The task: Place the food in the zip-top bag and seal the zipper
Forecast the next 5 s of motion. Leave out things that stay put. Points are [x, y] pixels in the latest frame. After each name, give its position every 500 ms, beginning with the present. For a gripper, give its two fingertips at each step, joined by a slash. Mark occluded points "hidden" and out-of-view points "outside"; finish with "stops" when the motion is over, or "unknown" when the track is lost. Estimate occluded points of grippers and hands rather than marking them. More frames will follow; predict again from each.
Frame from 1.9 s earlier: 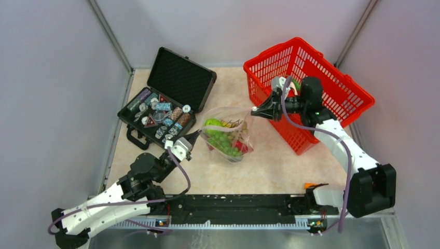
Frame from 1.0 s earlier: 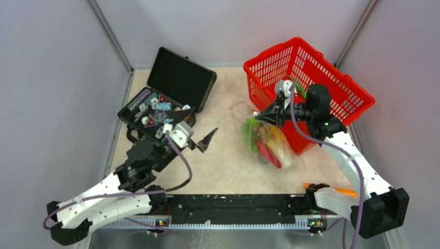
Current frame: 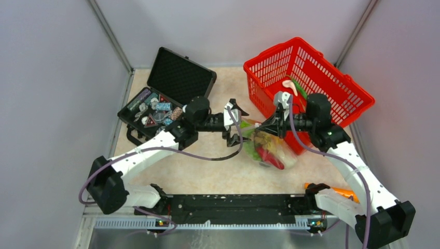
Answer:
clear zip-top bag of toy food: [268, 146] [267, 146] [262, 144] [258, 143] [257, 144] [256, 146] [254, 148] stops
robot's left gripper: [249, 116]/[251, 139] [250, 122]/[251, 130] [250, 126]/[250, 126] [249, 125]/[249, 125] [248, 126]/[248, 126] [248, 126]/[248, 126] [253, 121]/[253, 130] [258, 124]/[258, 130] [260, 125]/[260, 129] [259, 126]/[259, 126] [255, 128]/[255, 128]

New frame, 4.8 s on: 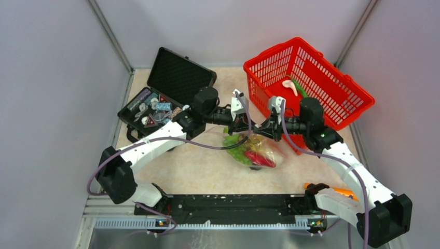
robot's left gripper: [257, 127]/[257, 127] [253, 130]/[253, 130] [252, 131]/[252, 131] [249, 130]/[249, 130] [245, 131]/[245, 131] [246, 132]/[246, 132] [245, 131]/[245, 131] [240, 133]/[240, 133] [241, 136]/[241, 136] [243, 135]/[243, 135] [245, 134]/[245, 134]
robot's right gripper: [253, 131]/[253, 130] [251, 135]/[251, 132] [250, 133]/[250, 133] [251, 131]/[251, 131] [249, 132]/[250, 128] [246, 135]/[247, 132] [247, 133]/[247, 133] [247, 134]/[248, 131] [246, 136]/[247, 128] [253, 133]/[255, 121] [256, 133]/[258, 121]

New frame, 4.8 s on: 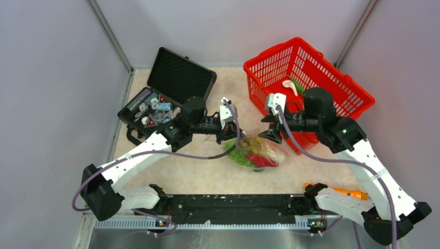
clear zip-top bag of toy food: [254, 151] [255, 151] [255, 151] [254, 151] [253, 150] [253, 150] [251, 150] [248, 148] [244, 148] [240, 147] [239, 148]
robot's left gripper: [244, 134]/[244, 134] [245, 134]/[245, 134] [245, 133]/[245, 133] [243, 131]/[243, 131] [237, 128]/[240, 137] [242, 132]/[242, 133] [238, 131]/[238, 132] [227, 132]/[228, 133] [223, 132]/[223, 133] [231, 126]/[232, 127] [232, 126]/[232, 127]
robot's right gripper: [258, 134]/[261, 121] [249, 135]/[249, 125] [246, 133]/[246, 131] [245, 131]/[245, 131] [246, 131]/[246, 130] [246, 131]/[246, 131] [246, 130]/[246, 130] [247, 128]/[247, 128] [244, 128]/[246, 118] [237, 131]/[238, 118] [237, 127]/[237, 127]

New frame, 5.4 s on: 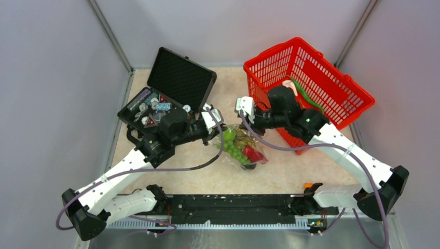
clear zip-top bag of toy food: [241, 146] [245, 140] [243, 138] [244, 135] [245, 137] [234, 126] [226, 138] [219, 151] stops
robot's left gripper: [226, 126]/[226, 127] [219, 123]/[220, 123] [208, 121]/[209, 121] [193, 109]/[209, 125] [177, 102]/[199, 110] [165, 104]/[187, 104] [157, 104]/[179, 102] [161, 104]/[183, 103] [163, 105]/[182, 101] [153, 107]/[171, 98] [150, 107]/[168, 98]
robot's right gripper: [240, 126]/[240, 126] [246, 119]/[246, 119] [247, 117]/[247, 117] [247, 115]/[247, 115] [244, 116]/[244, 116] [238, 105]/[238, 105] [229, 118]/[230, 118] [235, 150]/[236, 141] [246, 109]/[258, 100] [294, 91]/[312, 92] [282, 105]/[300, 103]

